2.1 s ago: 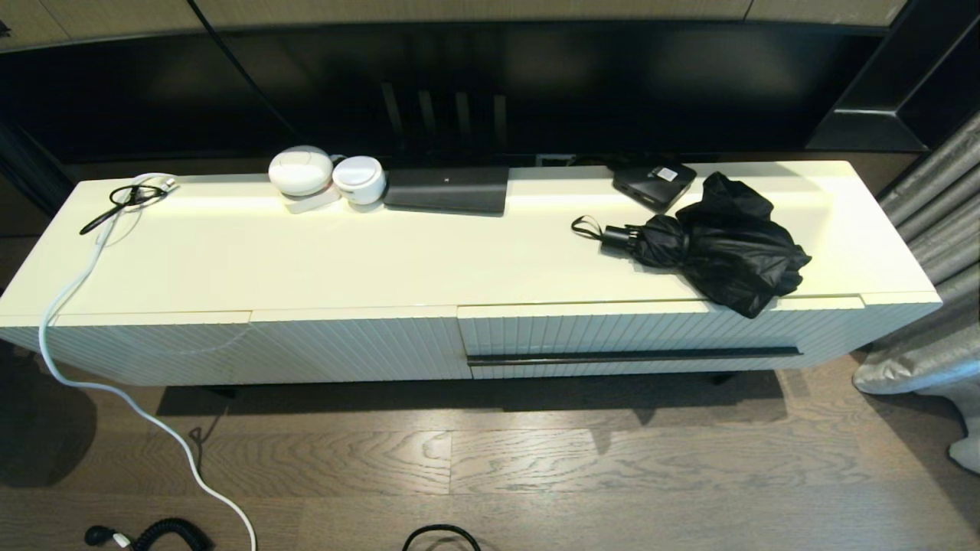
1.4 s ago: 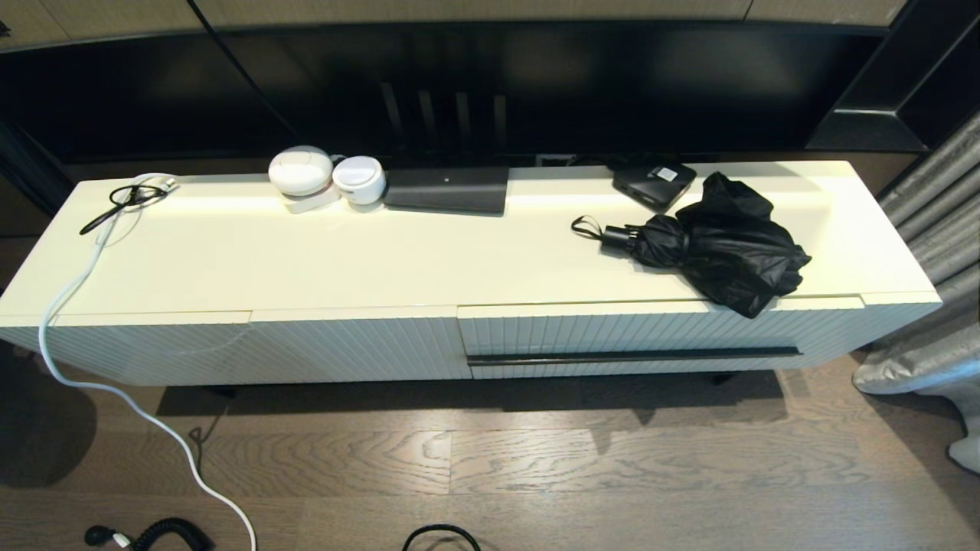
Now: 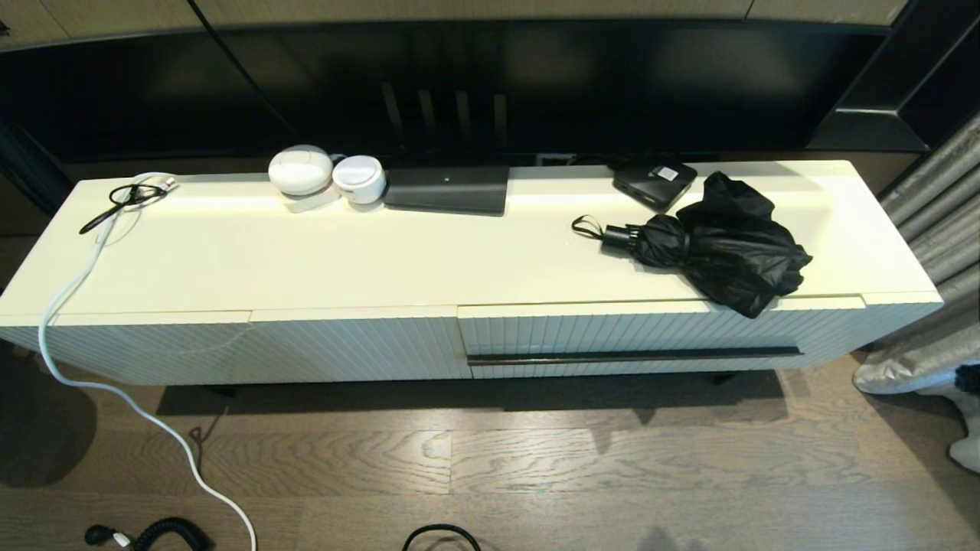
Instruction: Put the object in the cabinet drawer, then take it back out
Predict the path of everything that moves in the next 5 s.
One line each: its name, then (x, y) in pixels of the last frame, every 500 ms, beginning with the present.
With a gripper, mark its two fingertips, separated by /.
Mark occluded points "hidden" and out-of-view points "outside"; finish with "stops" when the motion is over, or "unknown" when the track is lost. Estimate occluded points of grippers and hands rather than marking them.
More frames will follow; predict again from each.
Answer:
robot's right gripper: (961, 376)/(963, 374) (772, 377)/(773, 375) (690, 384)/(689, 382) (650, 371)/(650, 369) (638, 366)/(638, 365) (645, 373)/(645, 372) (650, 382)/(649, 372) (658, 404)/(652, 359) (660, 424)/(651, 365) (646, 421)/(643, 361) (638, 409)/(637, 349)

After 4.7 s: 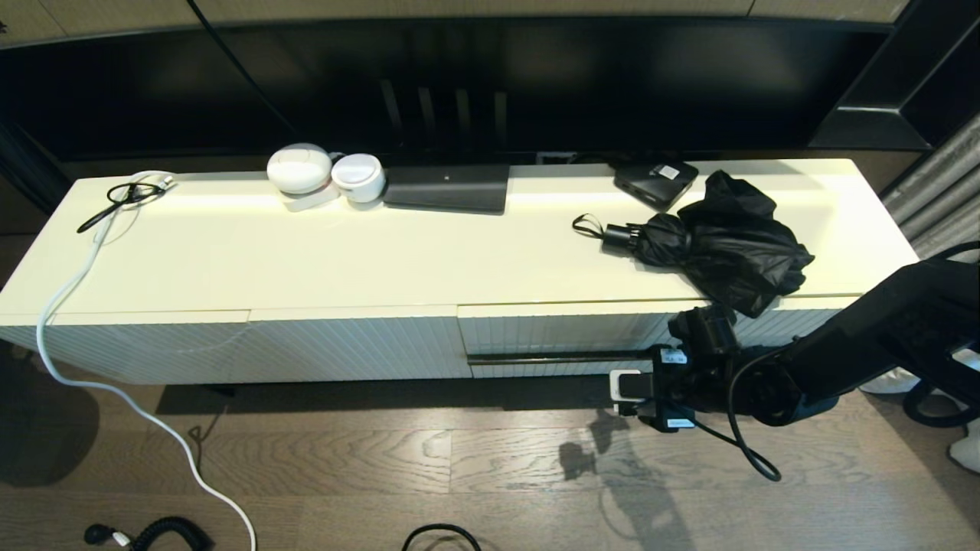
cream ribbed cabinet drawer: (652, 332) (652, 332) (652, 332) (652, 332) (655, 337) (657, 342) (659, 347) stops
robot's right gripper: (642, 417)/(640, 357) (636, 408)/(636, 349) (636, 412)/(636, 353) (638, 417)/(637, 358) (641, 430)/(639, 369) (646, 444)/(643, 381) (652, 460)/(649, 394) (656, 464)/(654, 396) (697, 466)/(693, 385) (821, 499)/(813, 447) (816, 450)/(816, 448)

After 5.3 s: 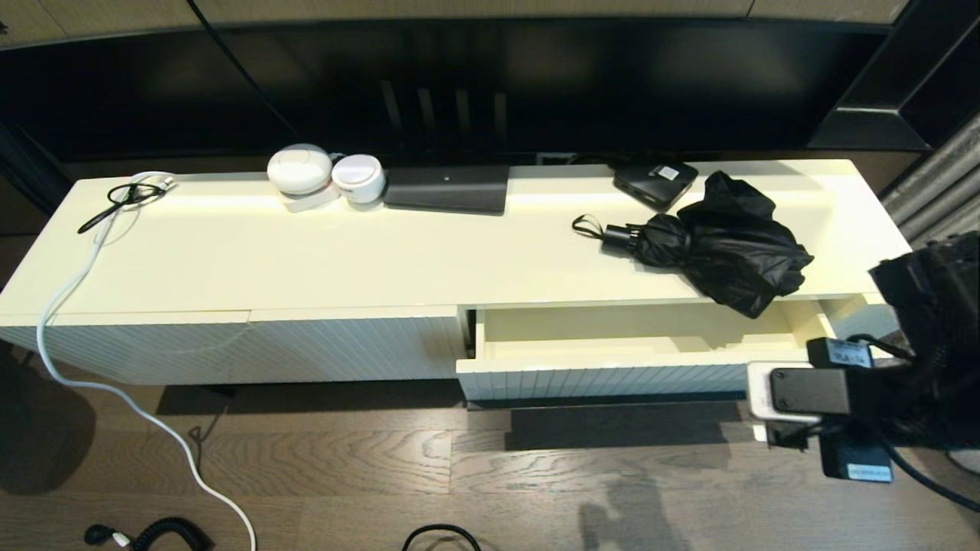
cream ribbed cabinet drawer: (661, 352) (661, 352) (661, 352) (661, 352) (662, 353) (663, 357) (665, 363) (667, 368) (668, 374) (670, 380) (671, 383)
robot's right gripper: (764, 412)/(763, 409) (694, 359)/(693, 358) (679, 343)/(679, 341) (677, 334)/(676, 332) (678, 346)/(678, 345) (681, 357)/(681, 356) (688, 380)/(687, 378) (690, 396)/(690, 394) (700, 417)/(699, 415) (709, 435)/(708, 433) (712, 440)/(711, 438)

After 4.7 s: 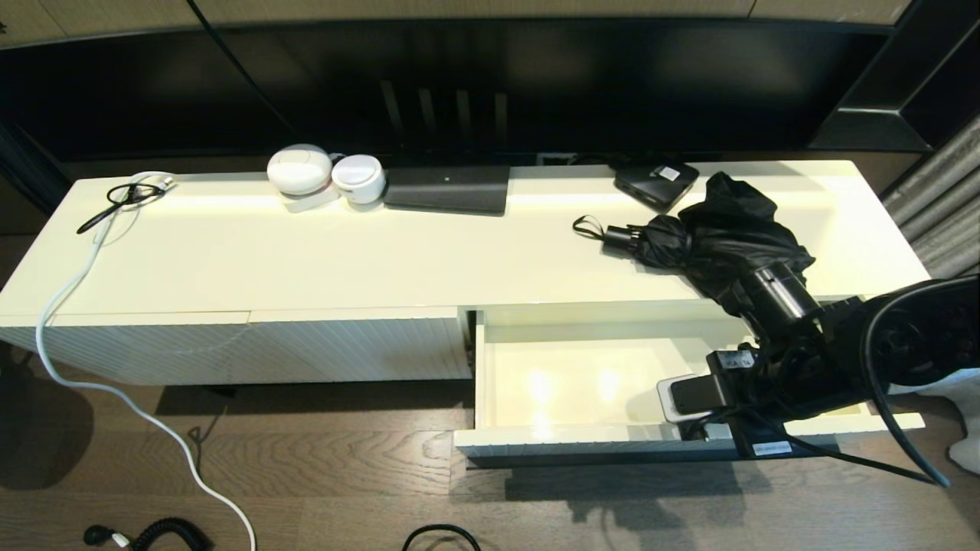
robot's right gripper: (709, 438)/(708, 436) (718, 433)/(718, 431) (752, 387)/(751, 385) (800, 309)/(800, 307) (775, 277)/(775, 275) (749, 269)/(748, 267) (750, 274)/(750, 272) (752, 271)/(751, 269) (752, 294)/(752, 247) (761, 297)/(759, 228) (754, 307)/(753, 237)

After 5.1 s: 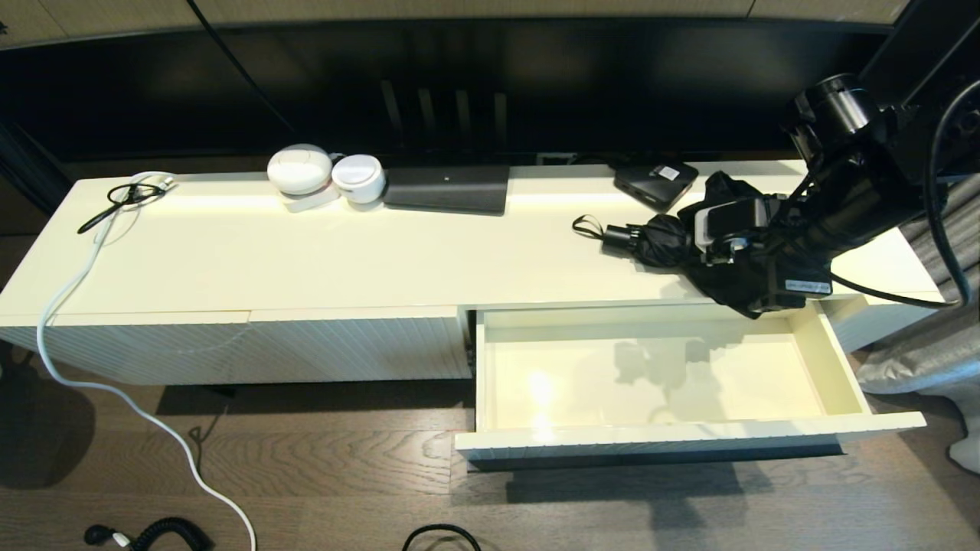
black folding umbrella: (714, 246) (713, 246) (709, 242) (708, 240) (709, 242) (714, 248) (720, 255) (730, 275) (747, 310) (742, 347) (709, 357)
robot's right gripper: (750, 307)/(750, 237) (737, 305)/(740, 236) (732, 292)/(736, 223) (729, 290)/(734, 222) (731, 285)/(735, 230) (732, 266)/(733, 256) (739, 263)/(740, 258) (774, 263)/(774, 259) (800, 311)/(800, 306) (788, 364)/(788, 359) (737, 372)/(737, 368)

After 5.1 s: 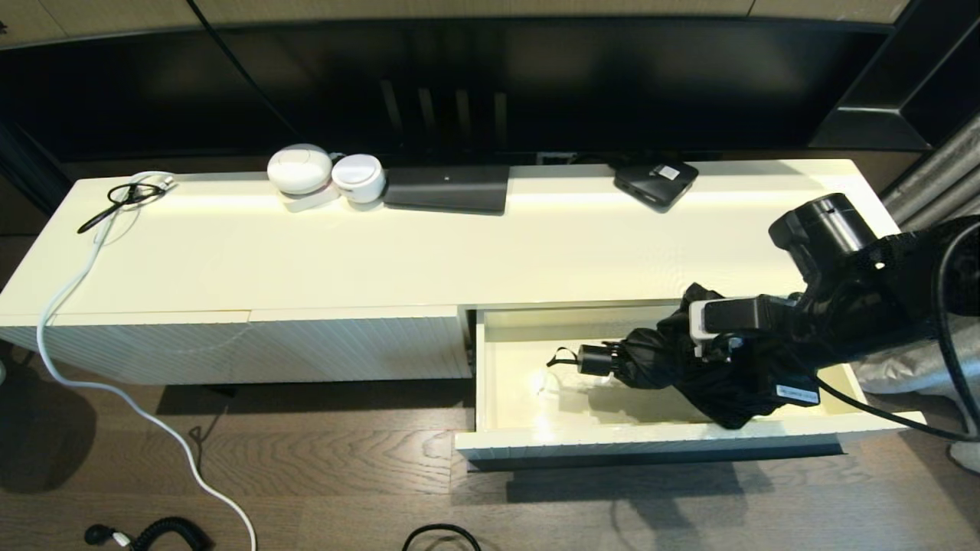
black folding umbrella: (700, 358) (684, 356) (674, 367) stops
robot's right gripper: (730, 368)/(730, 364) (716, 362)/(715, 358) (707, 373)/(706, 355) (724, 378)/(722, 325) (792, 412)/(789, 350) (837, 480)/(837, 477) (794, 506)/(793, 503) (732, 497)/(732, 495) (699, 475)/(699, 473) (698, 465)/(698, 463) (689, 453)/(689, 451)

